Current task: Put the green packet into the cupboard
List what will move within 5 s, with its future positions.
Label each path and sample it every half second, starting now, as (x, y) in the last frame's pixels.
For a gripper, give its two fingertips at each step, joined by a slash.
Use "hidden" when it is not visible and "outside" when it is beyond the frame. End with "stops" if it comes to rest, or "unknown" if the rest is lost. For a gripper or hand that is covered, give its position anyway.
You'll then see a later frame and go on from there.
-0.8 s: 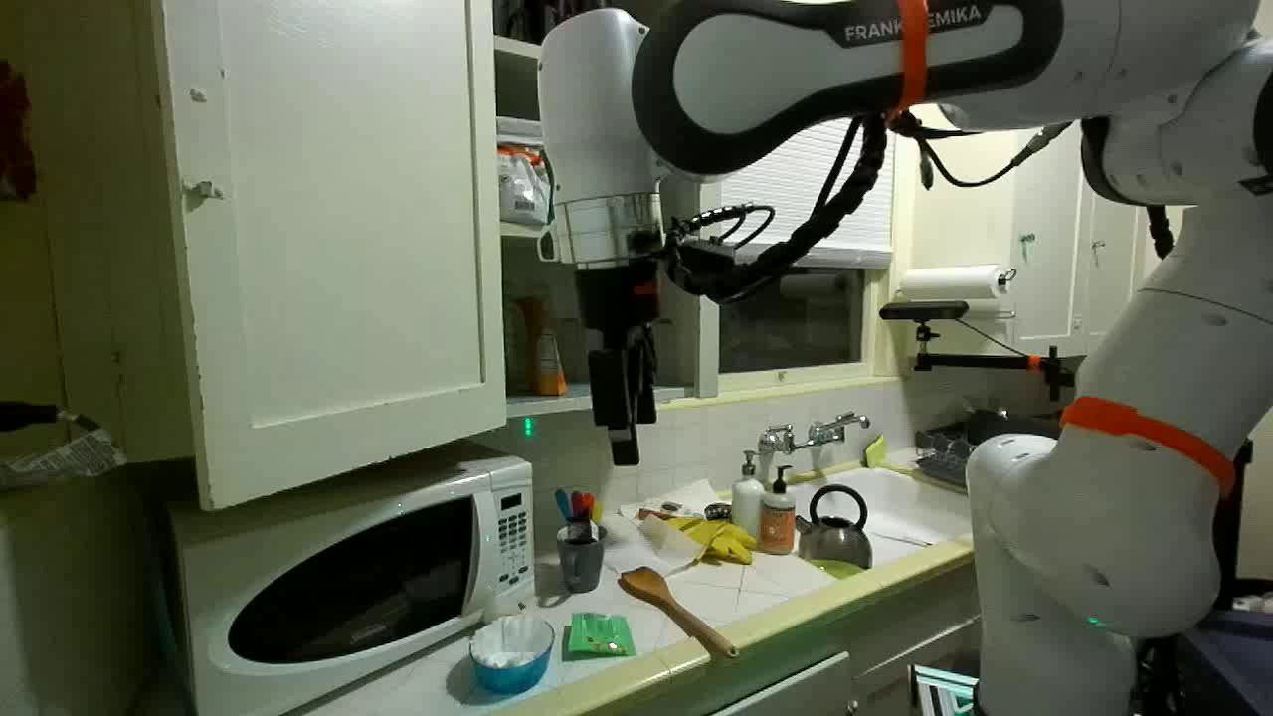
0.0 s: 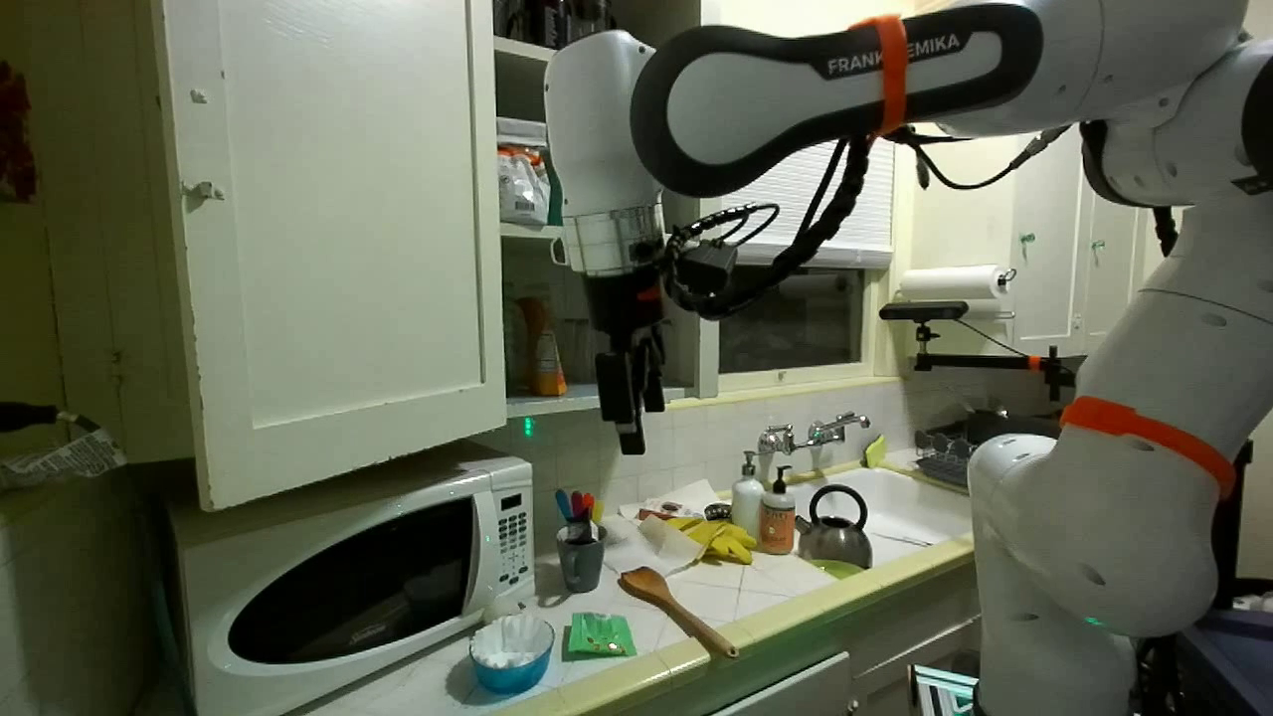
green packet: (599, 634) (599, 634) (599, 634) (599, 634) (599, 634) (599, 634) (599, 634) (599, 634) (597, 632) (595, 625) (635, 605)
gripper: (656, 411)/(637, 450) (727, 430)/(711, 468) (731, 436)/(716, 474) (712, 496)/(715, 534) (689, 562)/(708, 590) (678, 569)/(692, 598) (639, 595)/(656, 628) (625, 605)/(637, 641) (615, 618)/(622, 650) (611, 625)/(612, 637) (655, 617)/(655, 622)

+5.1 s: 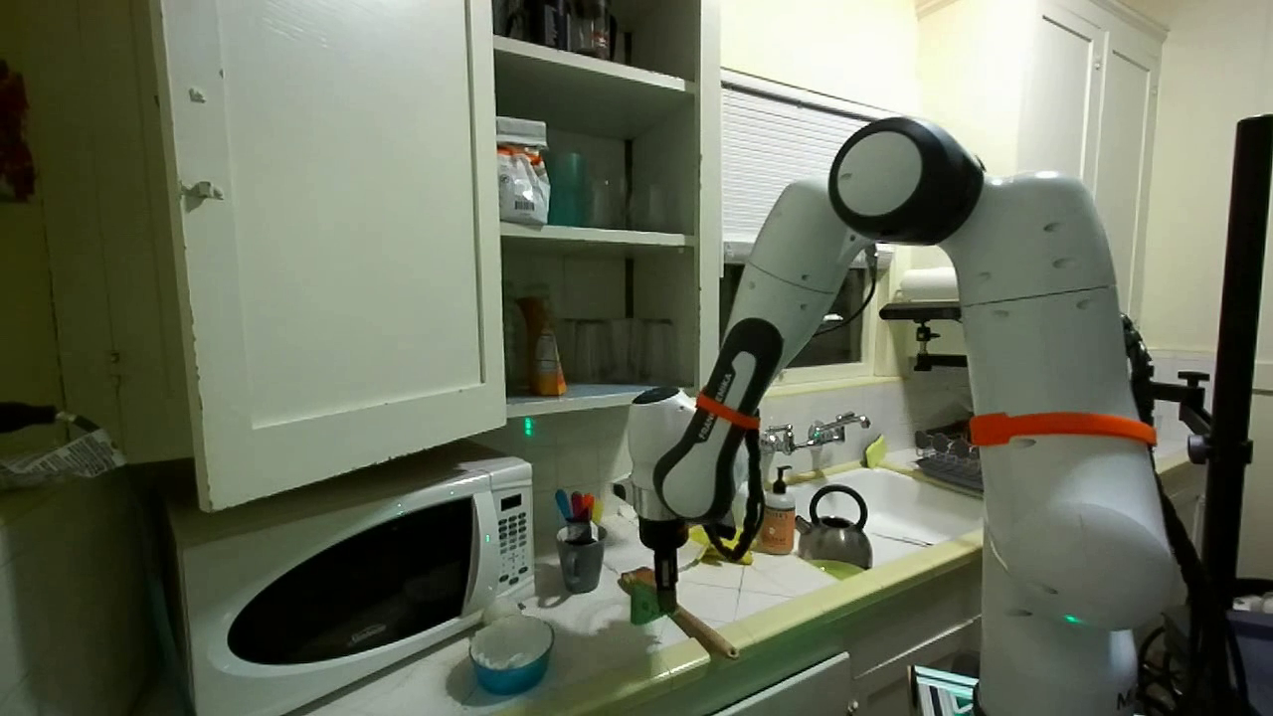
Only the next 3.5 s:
green packet: (648, 599) (656, 520) (654, 471) (615, 375) (578, 360) (542, 354) (525, 386) (523, 388)
gripper: (668, 607)/(668, 612) (675, 532)/(673, 536) (675, 487)/(673, 490) (629, 392)/(626, 395) (597, 383)/(593, 386) (559, 372)/(555, 375) (559, 372)/(542, 383) (598, 375)/(575, 398)

